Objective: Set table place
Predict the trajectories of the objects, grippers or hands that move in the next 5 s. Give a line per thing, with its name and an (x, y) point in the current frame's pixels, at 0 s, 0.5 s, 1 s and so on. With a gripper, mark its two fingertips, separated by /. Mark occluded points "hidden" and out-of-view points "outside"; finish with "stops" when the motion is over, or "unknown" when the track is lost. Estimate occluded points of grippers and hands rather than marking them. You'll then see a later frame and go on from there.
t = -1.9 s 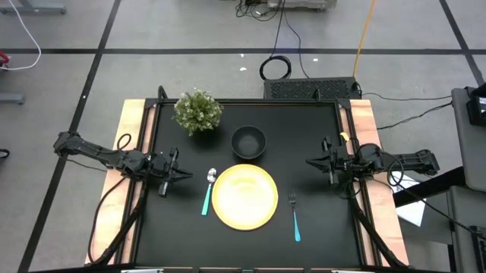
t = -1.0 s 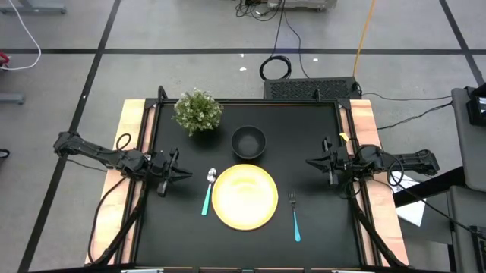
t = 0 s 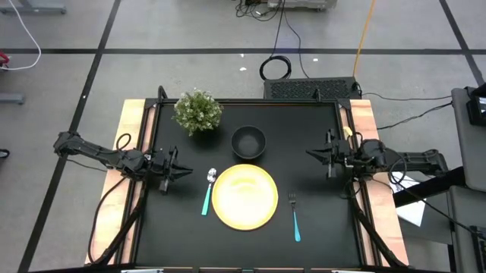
right gripper: (305, 152)/(305, 150) (300, 142)/(301, 140) (294, 131)/(295, 130) (285, 127)/(285, 125) (271, 118)/(272, 116) (259, 114)/(259, 111) (255, 116)/(255, 113) (260, 118)/(260, 116) (261, 123)/(262, 119) (259, 127)/(261, 121) (257, 133)/(263, 123)

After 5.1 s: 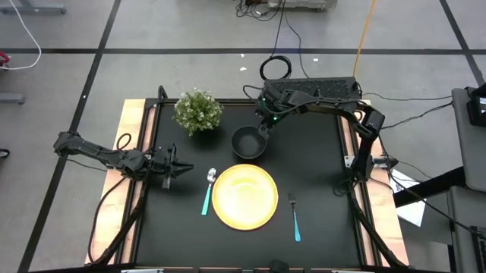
black bowl: (248, 143) (248, 143) (248, 143) (248, 143) (250, 144) (253, 146) (253, 145) (255, 143) (255, 143) (262, 147) (272, 153)
right gripper: (257, 133)/(263, 124) (255, 138)/(264, 128) (254, 141)/(264, 131) (253, 142)/(264, 132) (254, 143)/(263, 135) (256, 143)/(261, 138) (257, 140)/(260, 136) (258, 137)/(261, 133) (260, 136)/(263, 133) (265, 138)/(268, 135) (272, 141)/(274, 138)

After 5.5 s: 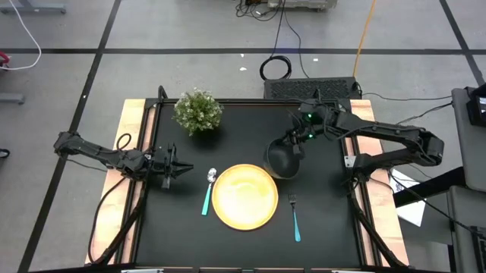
black bowl: (282, 159) (284, 162) (285, 166) (287, 170) (291, 172) (290, 176) (283, 181) (276, 187) (271, 186) (265, 185) (259, 188)
right gripper: (280, 144)/(281, 141) (282, 147)/(282, 144) (283, 150)/(283, 147) (284, 153)/(284, 150) (289, 155)/(289, 152) (288, 158)/(288, 155) (280, 164)/(280, 161) (271, 169)/(271, 166) (266, 169)/(266, 166) (262, 169)/(263, 166) (258, 176)/(260, 173)

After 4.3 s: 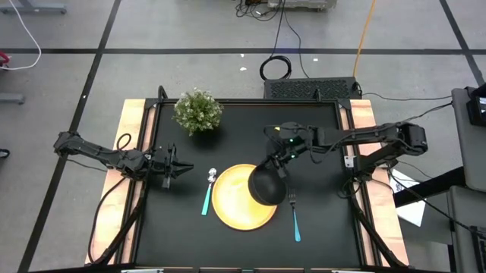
black bowl: (267, 185) (261, 186) (255, 191) (253, 193) (254, 193) (254, 194) (253, 195) (252, 197) (253, 196) stops
right gripper: (263, 168)/(264, 165) (260, 172)/(261, 169) (256, 181)/(259, 177) (255, 185)/(258, 181) (256, 186)/(258, 182) (256, 188)/(258, 184) (256, 190)/(258, 186) (255, 192)/(257, 188) (256, 191)/(259, 187) (255, 190)/(259, 185) (254, 191)/(260, 183)

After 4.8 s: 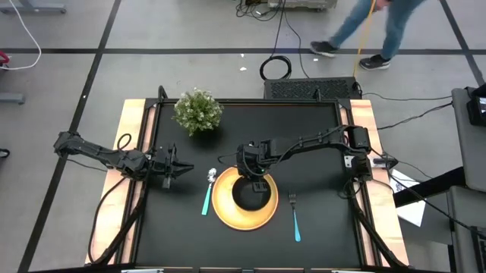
right gripper: (254, 190)/(260, 184) (254, 193)/(261, 182) (253, 195)/(262, 181) (253, 192)/(260, 178) (254, 181)/(257, 168) (257, 168)/(258, 162) (276, 166)/(276, 163) (284, 167)/(285, 165) (293, 169)/(293, 166) (296, 170)/(296, 168) (297, 172)/(297, 169)

